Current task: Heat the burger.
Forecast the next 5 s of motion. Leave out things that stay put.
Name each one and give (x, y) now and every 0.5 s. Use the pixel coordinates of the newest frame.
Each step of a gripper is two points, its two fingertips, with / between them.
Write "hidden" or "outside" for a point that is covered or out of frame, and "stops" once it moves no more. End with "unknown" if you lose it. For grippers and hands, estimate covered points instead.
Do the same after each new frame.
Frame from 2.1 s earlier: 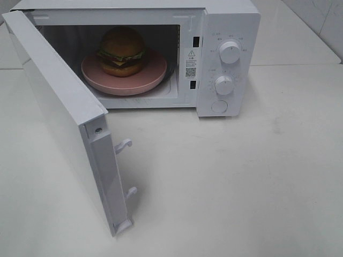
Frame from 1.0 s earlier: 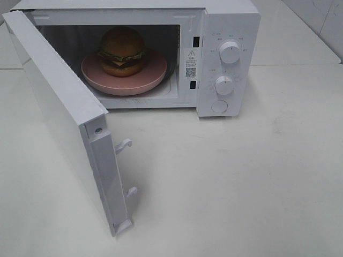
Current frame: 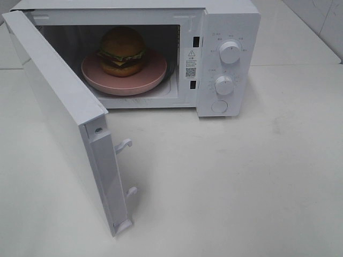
white microwave door: (66, 117) (66, 117) (66, 117) (66, 117) (66, 117) (66, 117) (79, 110) (94, 102) (113, 78) (112, 70) (111, 66)
left gripper: outside outside outside outside outside outside outside (58, 75)/(56, 69) (111, 67)/(109, 60) (144, 53)/(141, 48) (171, 53)/(168, 49)

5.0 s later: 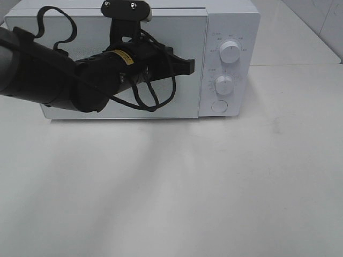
left gripper: (171, 53)/(168, 49) (172, 55)/(169, 52) (175, 69)/(172, 66) (149, 88)/(147, 82) (101, 104)/(104, 97) (52, 120)/(60, 111) outside outside outside outside outside

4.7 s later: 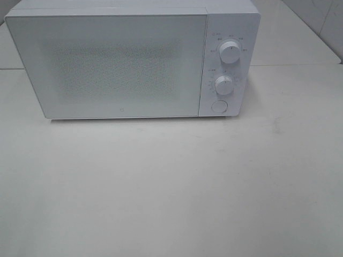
right gripper: outside outside outside outside outside outside outside (339, 62)/(342, 64) (327, 73)/(342, 77) (283, 93)/(323, 95) (249, 102)/(293, 101)

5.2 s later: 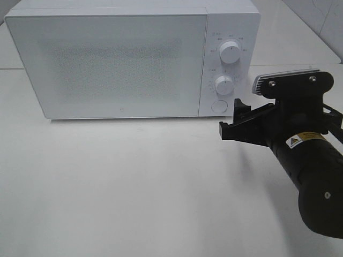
right gripper: (237, 102)/(281, 101) (232, 96)/(276, 96) (226, 103)/(268, 102) (216, 96)/(254, 95) (209, 86)/(244, 84) (207, 85)/(240, 84) (210, 85)/(238, 84) (215, 84)/(233, 85) (215, 81)/(232, 88) (218, 78)/(229, 92) (222, 76)/(224, 94)

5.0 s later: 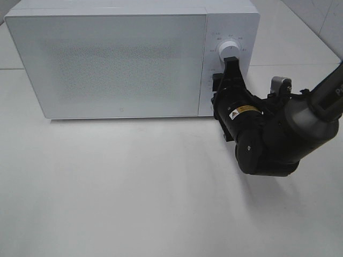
right gripper: (222, 76)/(224, 94) (222, 76)/(224, 94) (221, 76)/(222, 97) (224, 71)/(228, 100) (219, 77)/(229, 99) (212, 113)/(226, 137) (229, 139)/(252, 171) (271, 169)/(303, 150) outside outside outside

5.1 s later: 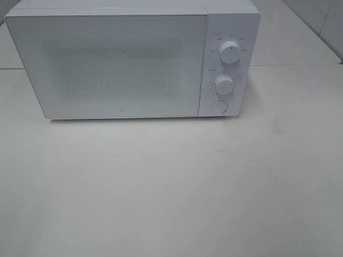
right gripper: outside outside outside outside outside (327, 49)/(342, 55) (305, 77)/(338, 81) (271, 100)/(315, 100) (233, 107)/(276, 107) (217, 107)/(255, 110) (226, 99)/(249, 124)

